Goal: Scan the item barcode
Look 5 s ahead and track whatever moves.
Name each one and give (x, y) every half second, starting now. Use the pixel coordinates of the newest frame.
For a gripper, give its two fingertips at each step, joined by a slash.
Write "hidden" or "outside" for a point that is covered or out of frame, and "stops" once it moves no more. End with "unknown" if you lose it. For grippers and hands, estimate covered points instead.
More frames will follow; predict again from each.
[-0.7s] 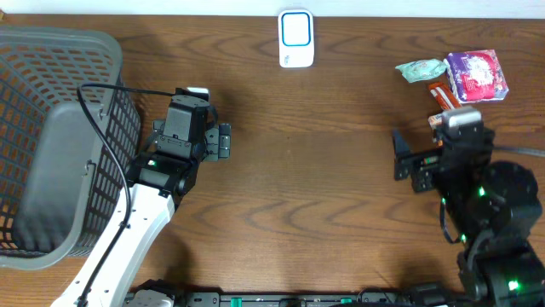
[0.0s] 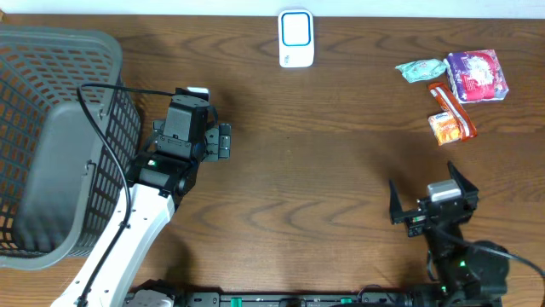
left gripper: (162, 136)/(223, 143) (162, 136)/(223, 143) (162, 136)/(223, 143) (162, 136)/(223, 143) (160, 140)/(221, 146) (152, 158)/(210, 162) (148, 173)/(200, 178) (144, 173)/(194, 176) stops
right gripper: (390, 179)/(449, 161) (386, 176)/(438, 170) stops

